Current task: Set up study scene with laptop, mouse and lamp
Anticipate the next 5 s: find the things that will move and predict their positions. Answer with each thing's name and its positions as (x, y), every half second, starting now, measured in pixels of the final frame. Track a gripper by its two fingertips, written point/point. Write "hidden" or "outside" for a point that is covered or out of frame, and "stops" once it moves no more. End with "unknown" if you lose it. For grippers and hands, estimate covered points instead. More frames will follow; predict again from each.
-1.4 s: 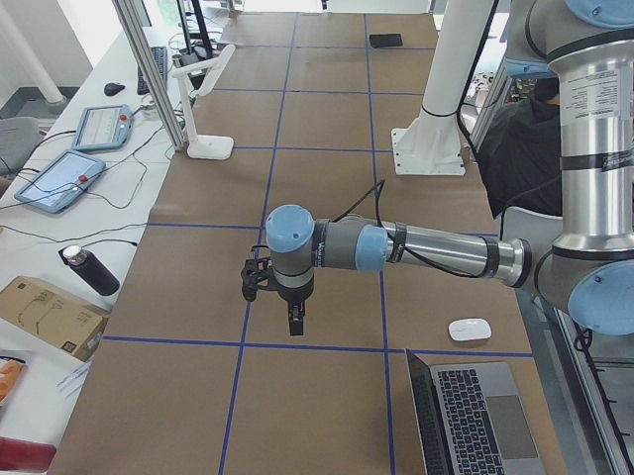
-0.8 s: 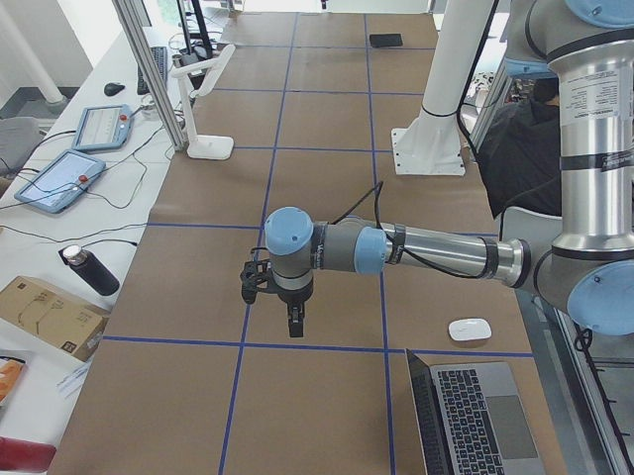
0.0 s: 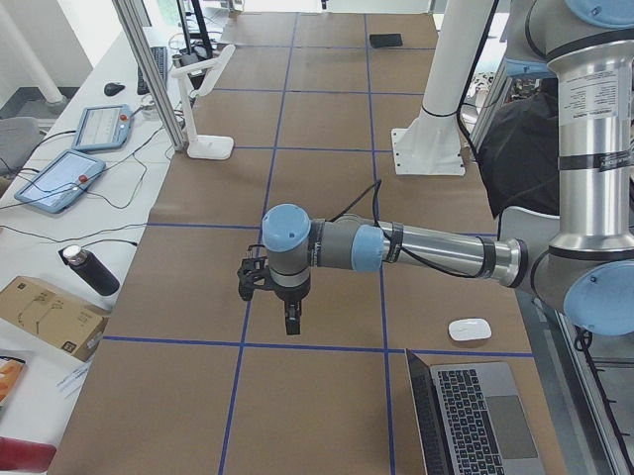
robot's left gripper: (294, 330)/(295, 295) (288, 323)/(290, 289) (282, 322)/(285, 288) (278, 329)/(281, 295) (285, 340)/(281, 305) (304, 370)/(287, 334) (368, 405)/(335, 375) (413, 417)/(372, 400) (424, 420)/(381, 416) (437, 422)/(394, 421) (447, 432)/(404, 430)

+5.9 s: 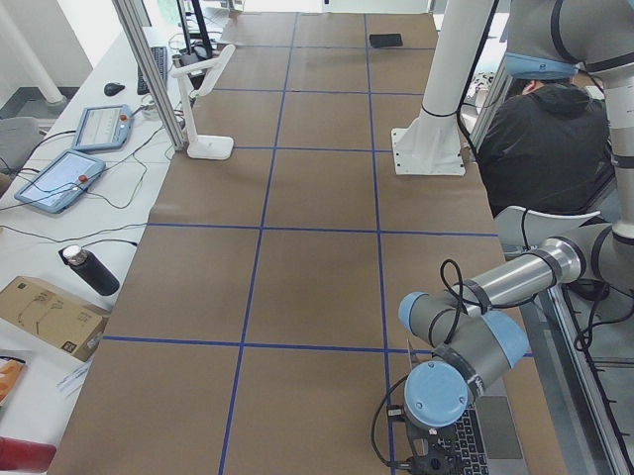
grey laptop: (467, 419) (436, 412) (405, 405) (374, 386) (343, 304) (313, 222) (305, 180) (311, 162) (314, 163) (317, 165) (320, 168)
robot's left gripper: (420, 417)/(416, 417) (412, 395)/(409, 395) (380, 373)/(378, 373) (319, 303)/(316, 303) (277, 212)/(275, 212) (275, 149)/(273, 149) (287, 116)/(286, 116) (290, 111)/(288, 111) (300, 117)/(298, 117) (306, 123)/(305, 123) (301, 129)/(299, 130)

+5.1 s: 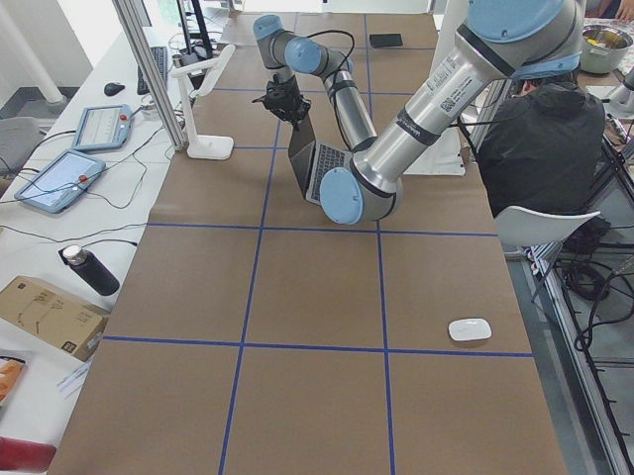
grey laptop: (321, 168) (316, 173) (311, 177) (309, 176) stops
robot's left gripper: (298, 131)/(297, 131) (287, 139)/(286, 139) (281, 145)/(280, 146) (277, 148)/(276, 148) (277, 149)/(274, 149) (282, 148)/(263, 148) (275, 146)/(250, 143) (273, 165)/(249, 155) (275, 193)/(257, 177) (280, 202)/(268, 182) (277, 197)/(267, 177)
robot's right gripper: (326, 3)/outside (325, 3)/outside (325, 3)/outside (325, 3)/outside (325, 3)/outside (325, 3)/outside (324, 3)/outside (324, 3)/outside (331, 5)/outside (346, 13)/(339, 10) (357, 20)/(348, 19)

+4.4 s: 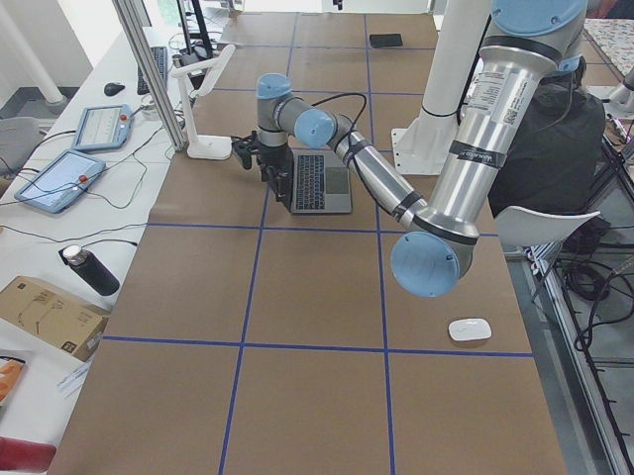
robot's left gripper: (279, 201)/(266, 183) (278, 198)/(267, 178) (279, 206)/(273, 185) (290, 223)/(291, 199) (297, 232)/(301, 208) stops
robot's right gripper: (342, 11)/(337, 7) (355, 18)/(346, 17) (361, 24)/(351, 25) (364, 26)/(354, 28) (369, 29)/(359, 32) (373, 33)/(364, 36) (375, 35)/(366, 38) (377, 35)/(368, 38) (378, 35)/(370, 38) (378, 37)/(373, 39) (378, 37)/(378, 38)

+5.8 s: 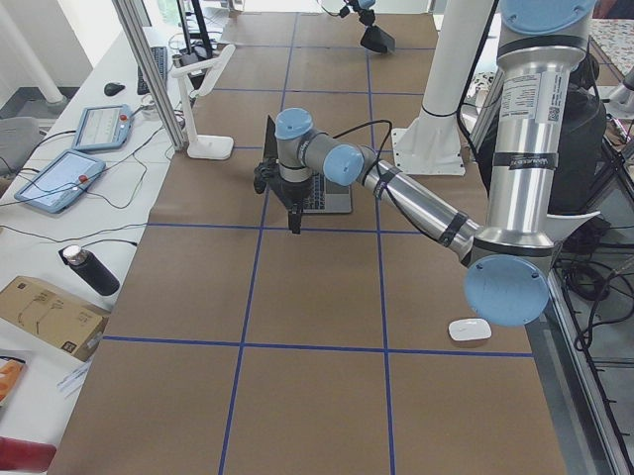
black mouse pad: (377, 40) (369, 40) (362, 40) (354, 41) (346, 52) (338, 65) (331, 77) (329, 94) (330, 111) (329, 124) (326, 130)
robot's left gripper: (296, 233)/(301, 209) (296, 233)/(301, 210) (296, 235)/(301, 211) (299, 241)/(303, 217) (315, 278)/(320, 252) (321, 299)/(326, 272) (324, 303)/(329, 276) (323, 313)/(328, 286) (322, 323)/(327, 295) stops
robot's right gripper: (376, 32)/(376, 32) (370, 31)/(370, 31) (359, 32)/(359, 32) (348, 31)/(348, 31) (342, 38)/(342, 38) (336, 48)/(336, 48) (328, 67)/(328, 67) (324, 93)/(324, 93) (324, 107)/(324, 107) (319, 121)/(319, 121) (312, 127)/(312, 127)

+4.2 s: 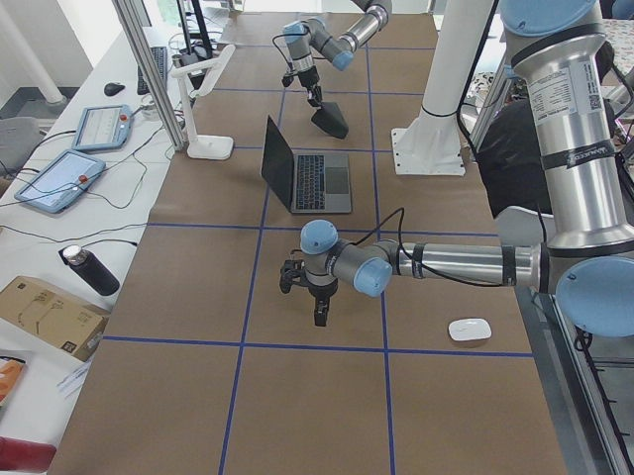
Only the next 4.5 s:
black mouse pad: (330, 120) (327, 128) (326, 132) (324, 134) (326, 135) (328, 134) stops
robot's right gripper: (322, 114)/(322, 114) (315, 125)/(315, 125) (309, 130)/(309, 130) (307, 134)/(307, 134) (309, 134)/(309, 134) (310, 132)/(310, 132) (312, 129)/(312, 129) stops

